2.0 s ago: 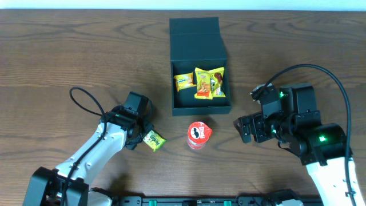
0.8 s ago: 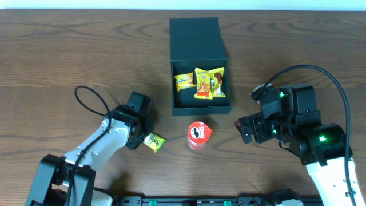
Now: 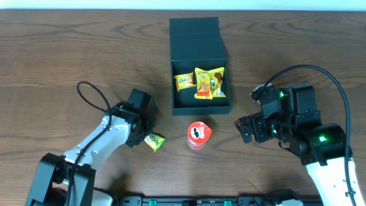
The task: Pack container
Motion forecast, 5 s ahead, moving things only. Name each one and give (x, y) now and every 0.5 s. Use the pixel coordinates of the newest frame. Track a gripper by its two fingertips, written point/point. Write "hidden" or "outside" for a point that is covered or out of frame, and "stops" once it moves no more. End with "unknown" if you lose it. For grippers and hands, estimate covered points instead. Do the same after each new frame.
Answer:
green snack bar: (150, 138) (151, 124) (166, 105) (178, 92) (187, 96) hidden hidden hidden hidden hidden hidden
left gripper: (140, 142)/(152, 131) (143, 126)/(154, 116) (157, 106)/(168, 99) (172, 96)/(183, 91) (183, 100)/(194, 97) (191, 105)/(204, 101) (202, 111)/(215, 108) (204, 112)/(218, 110) (205, 113)/(218, 110) (206, 115)/(220, 113) (200, 113)/(215, 108)
right gripper: (241, 134)/(235, 122) (241, 133)/(235, 121) (240, 132)/(235, 120) (262, 120)/(278, 114) (302, 104)/(353, 105) (303, 104)/(353, 106) (296, 107)/(345, 108) (296, 109)/(344, 109) (297, 110)/(345, 110) (297, 110)/(345, 110) (275, 134)/(293, 125)

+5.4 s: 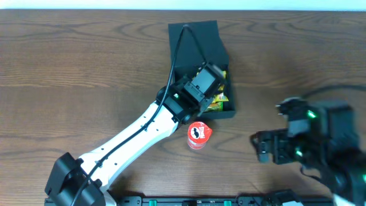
small red Pringles can: (198, 135) (198, 135) (198, 135) (198, 135) (198, 135) (198, 135) (198, 135) (195, 135) (190, 132) (187, 130) (185, 130)
left gripper: (194, 112)/(210, 105) (159, 108)/(156, 104) (123, 104)/(102, 103) (114, 123)/(83, 124) (120, 152)/(86, 153) (124, 156)/(90, 154) (128, 156)/(94, 154) stops
right gripper: (257, 153)/(252, 137) (232, 151)/(234, 139) (206, 149)/(217, 140) (193, 150)/(209, 142) (189, 152)/(207, 143) (190, 150)/(209, 141) (188, 150)/(208, 140) (188, 148)/(206, 138) (187, 145)/(204, 136) (184, 144)/(202, 134) (179, 141)/(197, 131)

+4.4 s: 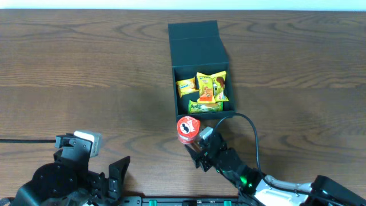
small red Pringles can: (188, 130) (185, 130) (183, 130) (184, 131) (191, 136) (202, 134) (200, 114) (192, 91) (191, 95) (190, 99) (190, 101)
right gripper: (184, 145)/(202, 134) (179, 141)/(198, 131) (175, 138)/(193, 128) (177, 139)/(194, 129) (184, 143)/(200, 135) (195, 142)/(211, 136) (193, 123)/(208, 117) (186, 96)/(200, 92) (184, 97)/(199, 94) (183, 98)/(199, 96) (181, 100)/(199, 97)

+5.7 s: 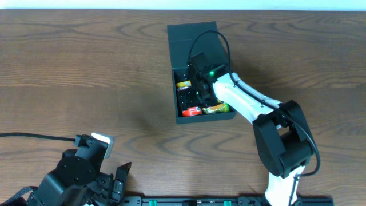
green snack bar: (213, 108) (213, 108) (213, 108) (215, 111) (215, 115) (215, 115) (213, 114) (212, 112) stops
small red Pringles can: (190, 102) (188, 102) (187, 102) (187, 106) (188, 111) (187, 112) (186, 109) (184, 107) stops
dark green box with hinged lid: (201, 74) (201, 74) (201, 74) (200, 77) (198, 81) (197, 81) (196, 80) (195, 78) stops
left gripper: (131, 163)/(100, 156) (131, 163)/(100, 156) (131, 162)/(100, 155) (132, 162)/(100, 155) (132, 162)/(100, 155) (132, 162)/(100, 155) (140, 157)/(114, 151) (150, 151)/(132, 145) (157, 139)/(146, 132) (161, 118)/(155, 108) (165, 101)/(163, 88)
right gripper: (180, 101)/(200, 98) (184, 89)/(199, 85) (185, 81)/(197, 79) (186, 86)/(196, 85) (186, 92)/(195, 91) (182, 91)/(192, 91) (191, 89)/(201, 89) (204, 88)/(212, 88) (217, 89)/(224, 87) (232, 93)/(236, 86) (242, 96)/(244, 85)

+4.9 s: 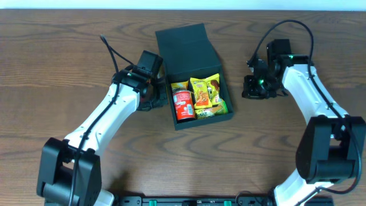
small red Pringles can: (184, 105) (182, 103) (181, 101) (180, 98) (181, 98) stops
dark green box with hinged lid: (194, 77) (195, 76) (196, 75) (197, 74) (198, 74) (198, 74) (198, 74) (198, 74) (198, 73) (198, 70) (198, 63)
left gripper: (165, 102)/(162, 89) (167, 98)/(165, 86) (169, 93)/(168, 84) (171, 89)/(170, 81) (153, 62)/(153, 54) (155, 50)/(154, 44) (161, 56)/(160, 52) (164, 64)/(164, 60) (168, 62)/(168, 58) (170, 58)/(169, 53) (172, 54)/(171, 48)
right gripper: (243, 96)/(245, 85) (238, 97)/(239, 85) (232, 97)/(234, 86) (226, 98)/(228, 87) (247, 64)/(247, 53) (240, 48)/(240, 41) (230, 54)/(230, 50) (229, 59)/(230, 56) (225, 58)/(226, 54) (226, 54)/(226, 49) (226, 50)/(226, 43)

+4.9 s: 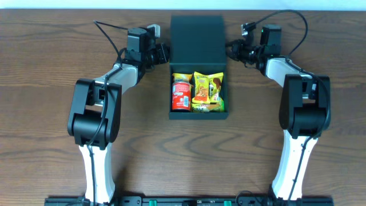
green snack bar: (208, 106) (207, 103) (207, 98) hidden hidden hidden hidden hidden hidden hidden hidden
small red Pringles can: (181, 96) (182, 90) (182, 84) hidden hidden hidden hidden hidden hidden hidden hidden
dark green box with hinged lid: (198, 68) (203, 58) (209, 53) (206, 62) (203, 72) (200, 80) stops
left gripper: (171, 55)/(170, 49) (176, 40)/(176, 34) (181, 22)/(182, 17) (175, 35)/(176, 29) (169, 49)/(170, 42) (163, 62)/(165, 53) (145, 81)/(148, 69) (127, 101)/(131, 85) (131, 114)/(133, 101) (146, 106)/(147, 96) (156, 90)/(157, 80)
right gripper: (226, 51)/(226, 45) (234, 45)/(236, 35) (244, 39)/(247, 25) (246, 44)/(248, 31) (249, 49)/(250, 37) (254, 50)/(255, 39) (265, 82)/(268, 65) (275, 114)/(281, 90) (266, 121)/(270, 98) (251, 111)/(251, 93) (244, 103)/(240, 89)

